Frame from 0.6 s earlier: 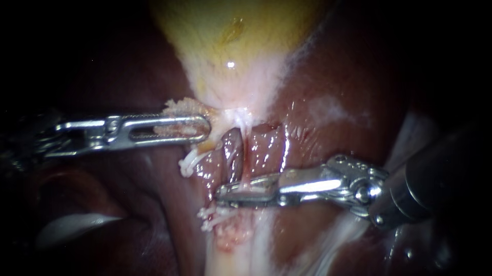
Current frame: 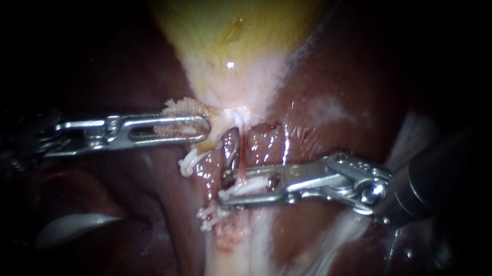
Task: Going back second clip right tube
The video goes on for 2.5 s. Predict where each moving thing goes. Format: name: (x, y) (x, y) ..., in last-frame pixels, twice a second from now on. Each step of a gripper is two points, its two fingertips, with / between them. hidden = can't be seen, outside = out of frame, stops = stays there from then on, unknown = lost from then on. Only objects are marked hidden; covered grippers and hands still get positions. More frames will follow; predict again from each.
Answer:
right gripper: (221, 204)/(224, 174) (221, 216)/(226, 175) (224, 226)/(225, 184) (237, 205)/(239, 164) (273, 191)/(272, 148) (299, 182)/(297, 133)

